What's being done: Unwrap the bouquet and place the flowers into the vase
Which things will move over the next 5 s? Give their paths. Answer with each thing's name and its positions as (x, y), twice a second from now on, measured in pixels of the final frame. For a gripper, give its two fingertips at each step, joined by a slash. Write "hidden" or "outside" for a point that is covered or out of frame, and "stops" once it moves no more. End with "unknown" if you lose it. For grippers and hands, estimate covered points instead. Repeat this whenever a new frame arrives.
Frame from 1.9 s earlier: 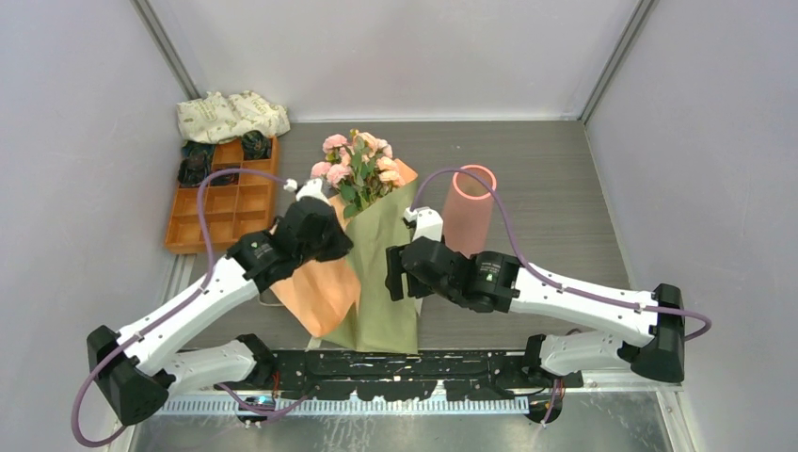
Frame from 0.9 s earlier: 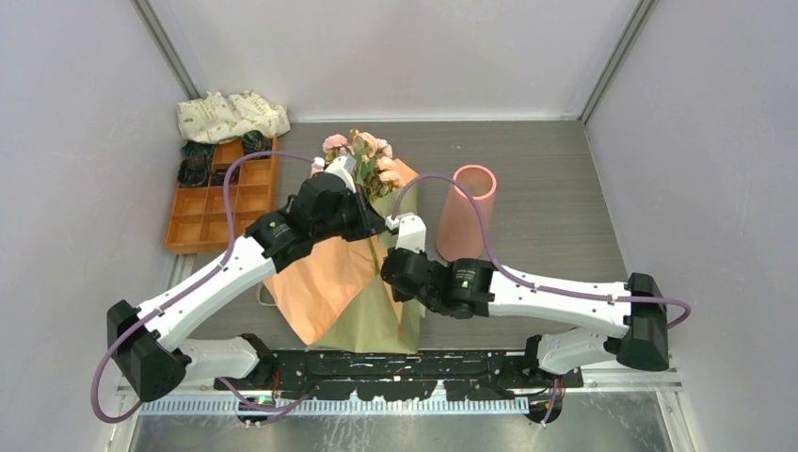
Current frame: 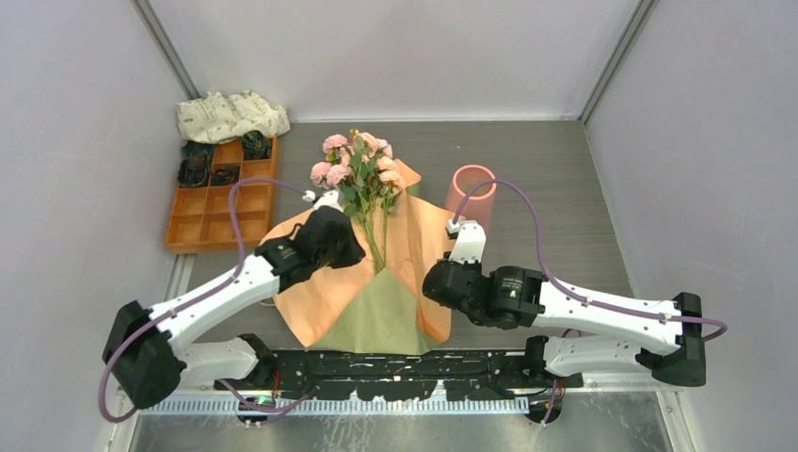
orange and green wrapping paper: (364, 267) (372, 266) (376, 266) (378, 266) (377, 267) (376, 272) (375, 279) (375, 283) stops
robot's left gripper: (359, 252)/(363, 252) (411, 261)/(413, 260) (393, 254)/(394, 254) (351, 265)/(353, 265) (370, 295)/(372, 295) (357, 342)/(359, 343) (339, 367)/(341, 367) (335, 339)/(338, 340) (326, 240)/(329, 240) (284, 172)/(290, 171) (269, 161)/(272, 159)
robot's right gripper: (444, 282)/(444, 282) (467, 285)/(469, 285) (492, 288)/(495, 289) (466, 259)/(474, 258) (414, 239)/(427, 237) (396, 234)/(411, 232) (390, 283)/(393, 282) (387, 368)/(388, 368) (398, 373)/(408, 366) (369, 272)/(398, 262) (358, 215)/(383, 208)

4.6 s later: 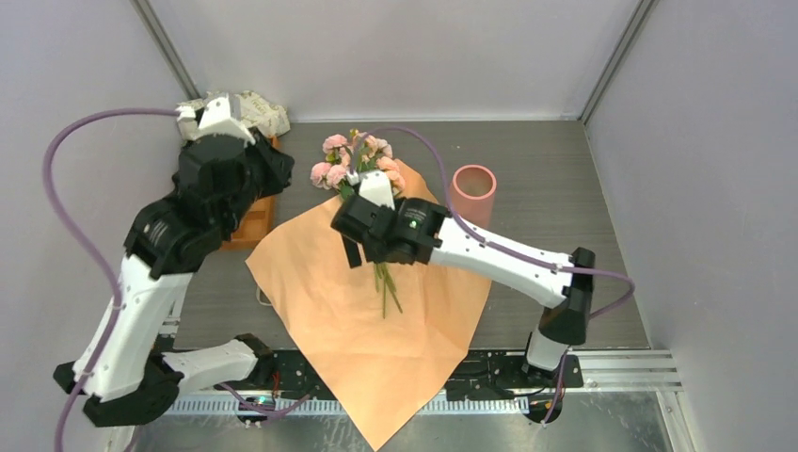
peach flower stem: (387, 220) (387, 220) (387, 220) (387, 220) (388, 218) (401, 176) (423, 105) (497, 67) (492, 70) (498, 65) (482, 90)
robot's left gripper: (288, 159)/(293, 157) (271, 166)/(273, 164) (287, 183)/(288, 182) (289, 190)/(290, 189) (289, 192)/(291, 191) (289, 194)/(291, 192) (289, 190)/(290, 189) (294, 188)/(296, 187) (303, 188)/(304, 187) (303, 188)/(305, 187) (312, 190)/(313, 188)
robot's right gripper: (359, 254)/(397, 242) (369, 207)/(387, 203) (384, 215)/(401, 212) (383, 213)/(396, 211) (387, 211)/(390, 210) (390, 173)/(394, 173) (418, 112)/(422, 112) (499, 46)/(504, 46) (494, 45)/(500, 45) (510, 36)/(516, 36) (477, 115)/(482, 115)

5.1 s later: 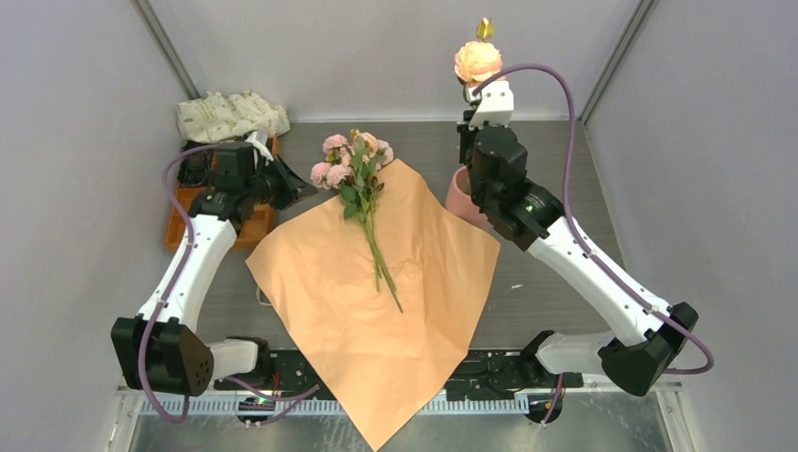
peach flower stem: (478, 97) (494, 130) (507, 137) stops
peach flower stem: (370, 191) (370, 191) (370, 191) (370, 191) (370, 191) (369, 187) (364, 159) (377, 119) (416, 75) (439, 53) (453, 70)
robot's left gripper: (315, 191)/(316, 190) (328, 201)/(329, 200) (341, 210)/(342, 209) (353, 183)/(360, 180) (354, 186)/(361, 184) (357, 187)/(358, 186) (350, 145)/(352, 145) (369, 120)/(371, 120) (419, 69)/(421, 70) (433, 11)/(436, 13) (464, 81)/(466, 83)
robot's right gripper: (472, 124)/(480, 124) (467, 134)/(514, 136) (472, 142)/(518, 144) (466, 156)/(511, 157) (468, 165)/(513, 166) (465, 171)/(508, 172) (467, 174)/(509, 175) (478, 178)/(520, 180) (504, 186)/(547, 191) (513, 191)/(557, 197) (513, 192)/(557, 197)

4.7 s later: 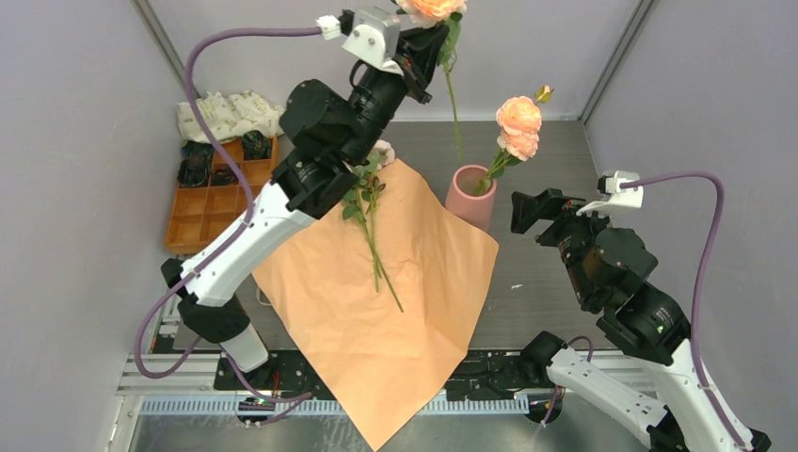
peach flower stem: (444, 50) (461, 88) (469, 121) (476, 148) stops
robot's left gripper: (444, 23)/(446, 25) (465, 101)/(467, 102) (455, 108)/(472, 116) (445, 145)/(463, 154) (423, 161)/(441, 169) (312, 146)/(335, 145) (232, 161)/(255, 152) (210, 170)/(232, 160) (220, 169)/(244, 161) stops
robot's right gripper: (513, 191)/(557, 197) (513, 192)/(557, 198) (510, 193)/(554, 198) (505, 194)/(549, 198) (491, 193)/(534, 194) (433, 163)/(475, 153) (302, 215)/(339, 190) (333, 224)/(357, 214) (349, 236)/(369, 229) (355, 229)/(363, 227) (357, 228)/(362, 226)

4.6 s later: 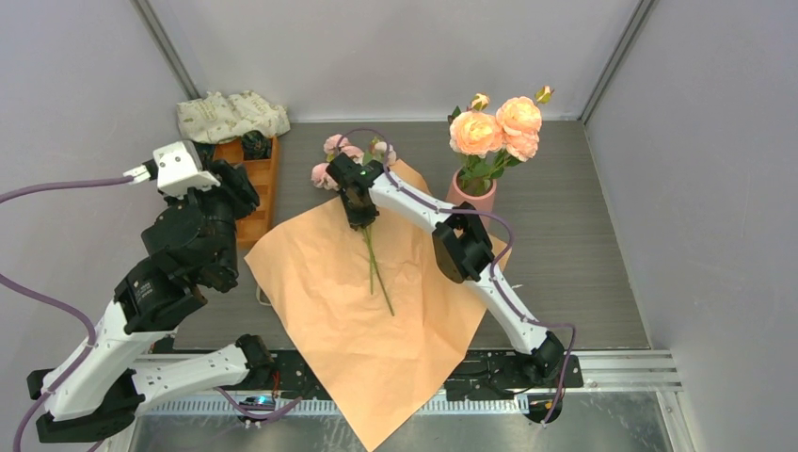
large pink flower stem: (352, 217) (350, 201) (349, 185) (363, 228) (362, 267) (365, 274) (366, 275) (361, 268) (358, 198) (451, 100) (500, 64)
robot's left gripper: (219, 171)/(245, 163) (220, 173)/(245, 164) (223, 172)/(247, 164) (226, 172)/(251, 164) (232, 174)/(257, 167) (231, 177)/(255, 169) (230, 177)/(255, 169) (232, 178)/(257, 171) (231, 178)/(256, 171) (250, 176)/(275, 170) (280, 173)/(304, 169)
robot's right gripper: (357, 229)/(362, 227) (357, 223)/(362, 221) (357, 187)/(363, 185) (370, 231)/(375, 229) (368, 277)/(375, 273) (363, 290)/(377, 283) (357, 271)/(369, 264) (364, 268)/(367, 267) (355, 232)/(358, 230) (452, 109)/(457, 108) (488, 79)/(495, 78)

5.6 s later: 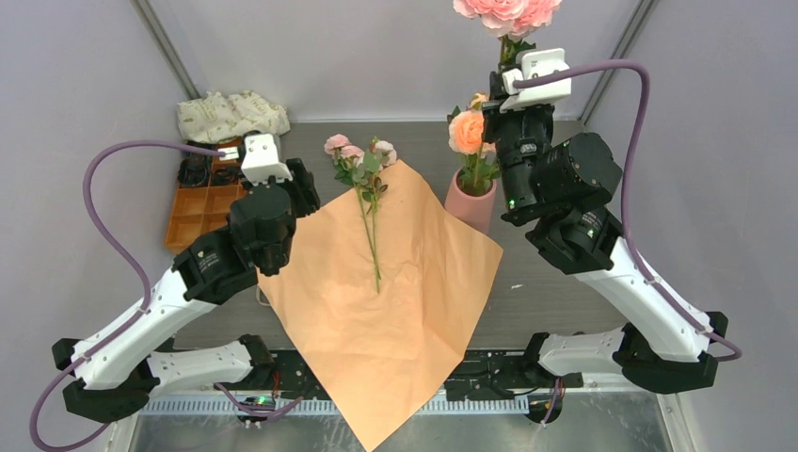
large pink flower stem: (501, 60) (478, 97) (476, 127) (475, 154) (459, 167) stops
robot's left gripper: (287, 175)/(310, 171) (297, 176)/(320, 173) (308, 178)/(331, 176) (319, 180)/(342, 179) (329, 182)/(352, 180) (340, 187)/(361, 184) (348, 168)/(357, 163) (351, 191)/(359, 187) (353, 189)/(360, 186) (355, 188)/(357, 188) (334, 158)/(336, 157)
robot's right gripper: (495, 71)/(502, 70) (477, 130)/(482, 129) (475, 160)/(480, 160) (470, 181)/(485, 180) (461, 187)/(506, 185) (488, 171)/(533, 174) (496, 174)/(539, 173) (481, 188)/(524, 183) (487, 191)/(530, 186) (486, 194)/(530, 190) (481, 196)/(524, 194)

